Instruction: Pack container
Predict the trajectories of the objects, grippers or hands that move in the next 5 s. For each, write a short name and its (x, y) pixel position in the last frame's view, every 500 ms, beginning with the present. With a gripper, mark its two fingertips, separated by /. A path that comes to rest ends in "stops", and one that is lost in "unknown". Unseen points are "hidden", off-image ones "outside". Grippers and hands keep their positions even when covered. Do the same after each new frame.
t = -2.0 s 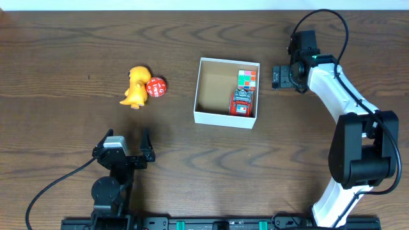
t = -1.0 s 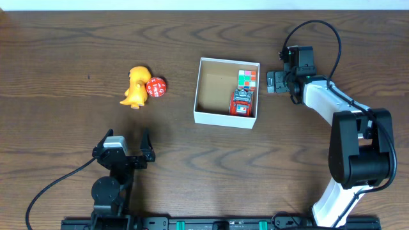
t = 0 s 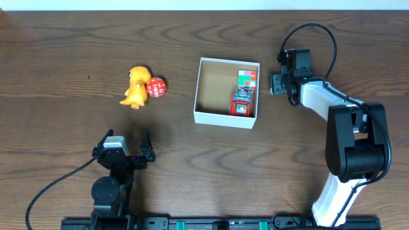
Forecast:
left gripper: (111, 130)/(146, 128) (111, 130)/(146, 128) (111, 130)/(146, 128) (111, 130)/(146, 128) (111, 130)/(146, 128) (111, 130)/(146, 128) (111, 130)/(146, 128) (111, 130)/(146, 128) (111, 130)/(146, 128) (109, 129)/(146, 128) (101, 125)/(141, 124)
right gripper: (276, 86)/(296, 84) (280, 84)/(295, 82) (282, 66)/(299, 61) (244, 80)/(259, 73) (219, 88)/(233, 80) (217, 90)/(232, 80) (216, 91)/(236, 78) (259, 90)/(287, 81) (302, 88)/(337, 84) (336, 86)/(377, 86) (336, 86)/(377, 86)

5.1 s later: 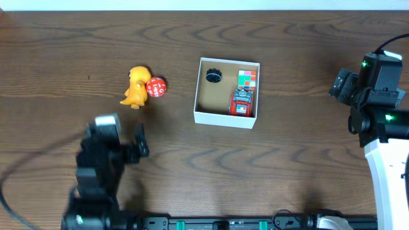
yellow toy dinosaur: (136, 88) (136, 88) (136, 88) (135, 88) (129, 83) (147, 66) (214, 84) (219, 87) (221, 91) (220, 94) (219, 96)
left gripper: (100, 125)/(141, 123) (110, 86)/(148, 88) (115, 85)/(150, 87) (121, 87)/(143, 89) (119, 83)/(137, 85) (133, 69)/(153, 73) (198, 82)/(215, 92) (204, 85)/(220, 96) (207, 89)/(222, 99) (206, 90)/(222, 101) (193, 87)/(213, 97)

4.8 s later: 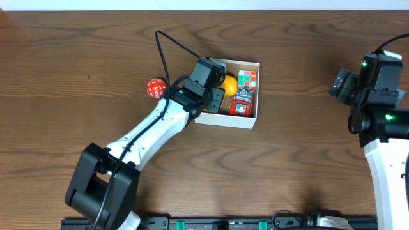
red many-sided die: (157, 88) (157, 88) (157, 88) (157, 88) (157, 88) (155, 89) (162, 64) (208, 65) (221, 70) (216, 70) hidden
left gripper: (204, 90)/(221, 100) (176, 83)/(201, 92) (148, 76)/(180, 83) (128, 72)/(161, 76) (134, 82)/(167, 84) (142, 86)/(162, 89) (147, 64)/(170, 69) (194, 63)/(212, 75) (208, 67)/(225, 78) (205, 68)/(223, 79) (201, 68)/(222, 79)

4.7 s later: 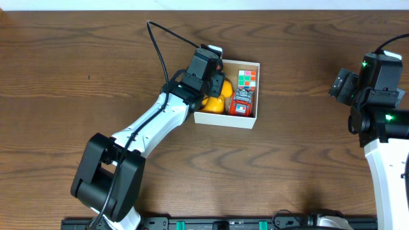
left gripper: (203, 68)/(221, 79) (200, 68)/(223, 79) (200, 68)/(223, 79) (203, 68)/(220, 77) (205, 69)/(221, 78) (197, 65)/(214, 73) (159, 61)/(183, 66) (112, 60)/(142, 64) (107, 59)/(136, 62) stops
right gripper: (336, 86)/(377, 86) (336, 86)/(377, 86) (336, 86)/(377, 86) (336, 86)/(377, 86) (336, 86)/(377, 86) (336, 86)/(377, 86) (336, 86)/(377, 86) (336, 86)/(377, 86) (346, 90)/(385, 91) (371, 99)/(404, 102) (355, 107)/(388, 111)

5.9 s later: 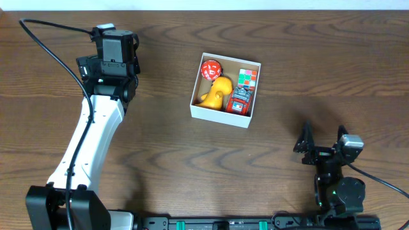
left gripper: (107, 59)/(136, 62) (107, 59)/(136, 62) (107, 59)/(136, 62) (107, 59)/(136, 62) (32, 72)/(87, 64) (0, 208)/(45, 173) (29, 184)/(70, 156) (58, 160)/(95, 138) (82, 140)/(116, 125) (87, 139)/(123, 127) (89, 141)/(125, 130)

